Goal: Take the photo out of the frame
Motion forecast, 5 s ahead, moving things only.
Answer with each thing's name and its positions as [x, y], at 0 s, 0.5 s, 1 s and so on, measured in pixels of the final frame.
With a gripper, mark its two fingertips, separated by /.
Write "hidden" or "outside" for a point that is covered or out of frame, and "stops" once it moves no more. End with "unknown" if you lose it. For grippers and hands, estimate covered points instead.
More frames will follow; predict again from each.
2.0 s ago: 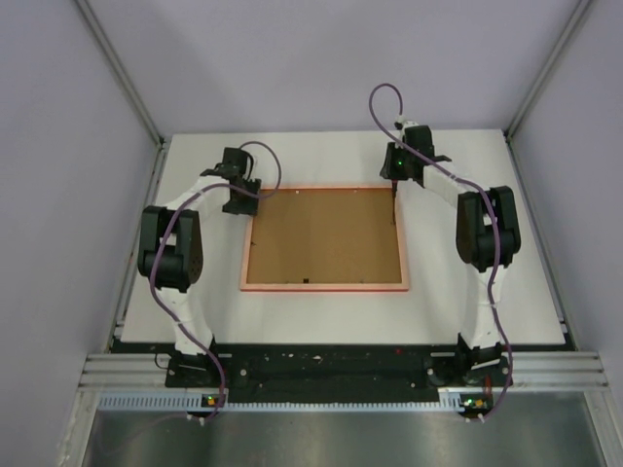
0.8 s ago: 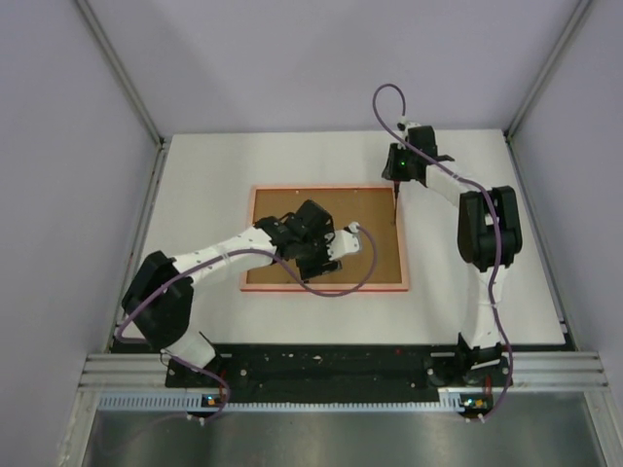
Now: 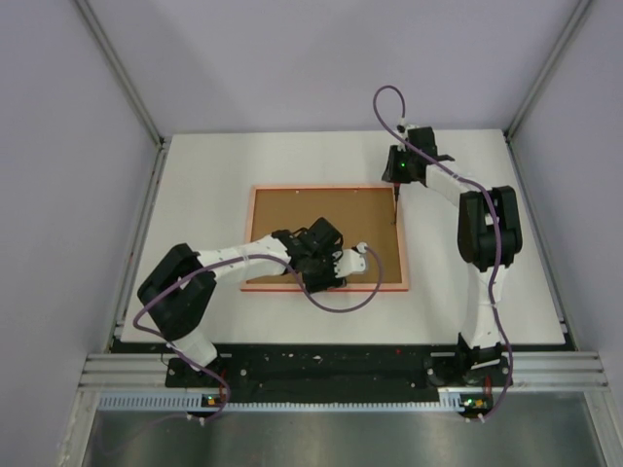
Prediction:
pink picture frame: [325, 236] [325, 236] [326, 234] [326, 233] [326, 233] [326, 233] [326, 233] [326, 232] [328, 229] [329, 225] [328, 223]
robot's left gripper: [321, 272]/[324, 291] [322, 276]/[324, 291] [323, 276]/[325, 289] [323, 276]/[325, 288] [323, 276]/[325, 288] [323, 277]/[325, 288] [323, 277]/[325, 288] [323, 277]/[324, 287] [322, 276]/[323, 284] [321, 271]/[323, 277] [321, 269]/[323, 275]

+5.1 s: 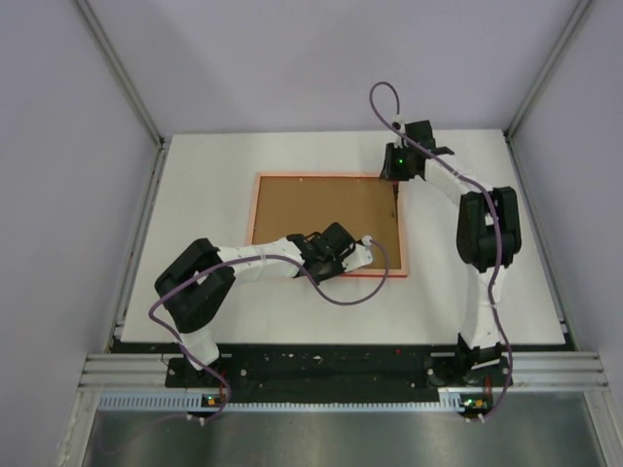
pink picture frame: [328, 223] [328, 223] [328, 223] [328, 223] [329, 223] [329, 223] [330, 225] [333, 234] [335, 242] stops
red-handled screwdriver: [395, 190] [401, 186] [404, 187] [404, 186] [401, 180] [395, 174] [389, 170] [377, 172] [363, 175] stops
robot's left gripper: [322, 268]/[324, 275] [314, 252]/[324, 280] [292, 225]/[308, 253] [246, 208]/[271, 225] [233, 200]/[260, 207] [244, 204]/[264, 207] [256, 206]/[261, 207] [261, 211]/[266, 211] [266, 214]/[270, 215] stops
robot's right gripper: [381, 178]/[385, 178] [386, 163]/[390, 163] [387, 172]/[391, 172] [389, 169]/[393, 168] [385, 151]/[390, 151] [379, 153]/[383, 153] [369, 150]/[373, 149] [357, 157]/[361, 155] [342, 164]/[346, 162] stops

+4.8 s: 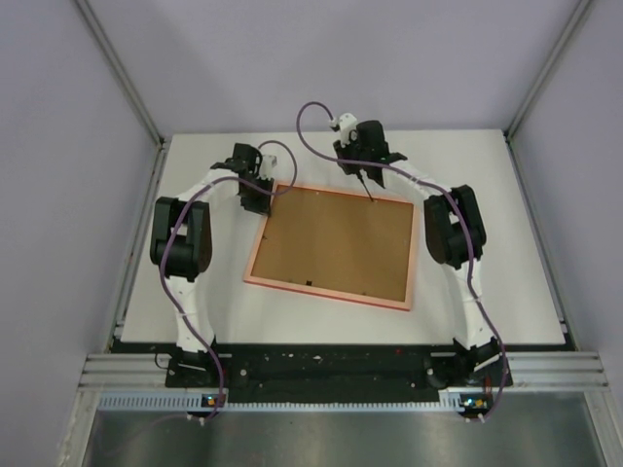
pink picture frame: [336, 243] [336, 243] [336, 244] [336, 246] [335, 251] [333, 255] stops
red-handled screwdriver: [358, 175] [358, 176] [353, 178] [352, 176] [354, 180] [353, 184] [353, 181] [354, 182] [354, 188] [353, 194] [354, 193]
robot's right gripper: [338, 163]/[342, 160] [338, 166]/[341, 163] [329, 174]/[332, 170] [326, 176]/[328, 173] [328, 184]/[329, 180] [326, 189]/[327, 185] [326, 187]/[327, 183] [325, 184]/[326, 180] [327, 193]/[327, 190] [326, 202]/[327, 199] [326, 200]/[327, 197]

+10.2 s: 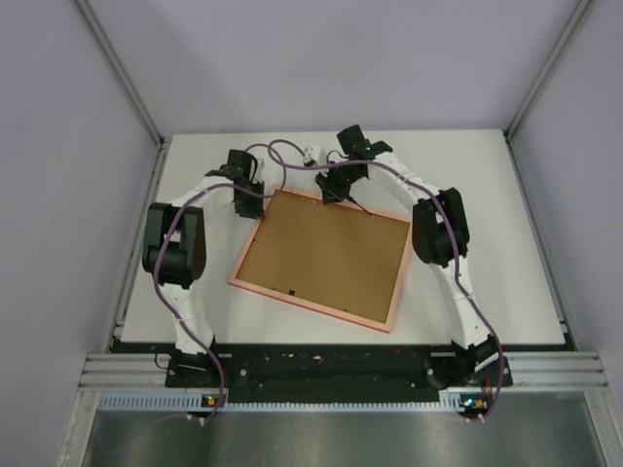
pink picture frame: [324, 257] [319, 254] [319, 254] [319, 254] [319, 254] [319, 254] [318, 252] [315, 248] stops
red-handled screwdriver: [348, 197] [352, 202] [350, 199] [347, 196] [345, 194] [344, 194] [350, 195] [358, 197] [348, 190] [338, 189] [332, 189]
robot's left gripper: [257, 218]/[262, 218] [252, 218]/[256, 218] [252, 218]/[256, 218] [252, 218]/[256, 218] [251, 218]/[256, 218] [251, 218]/[256, 218] [252, 217]/[256, 217] [246, 217]/[251, 217] stops
robot's right gripper: [325, 202]/[326, 199] [328, 211]/[328, 207] [319, 192]/[320, 188] [321, 202]/[321, 198] [322, 201]/[322, 198] [322, 203]/[322, 199] [323, 203]/[323, 199] [340, 208]/[341, 205] [322, 198]/[322, 195] [310, 200]/[310, 196] [307, 198]/[306, 194]

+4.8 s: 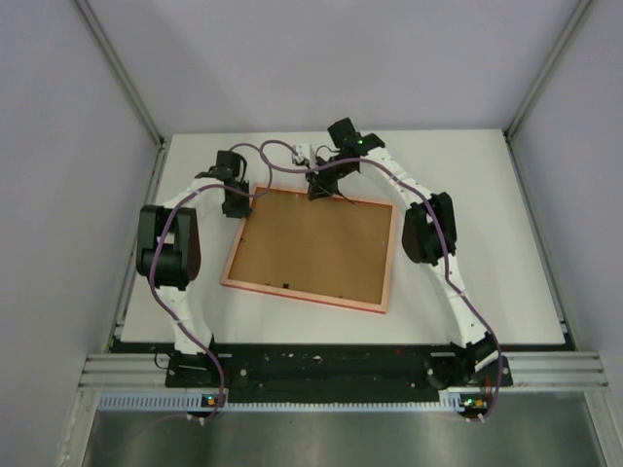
red-handled screwdriver: [334, 191] [332, 187] [335, 183] [339, 180] [342, 179] [344, 181] [346, 182] [347, 183] [349, 184] [355, 184] [357, 186]
robot's right gripper: [308, 199]/[308, 196] [307, 195]/[307, 191] [314, 183]/[314, 179] [314, 184]/[314, 181] [317, 186]/[316, 182] [317, 188]/[317, 184] [320, 190]/[319, 187] [322, 192]/[322, 188] [325, 189]/[324, 185] [330, 189]/[329, 186] [334, 191]/[333, 188]

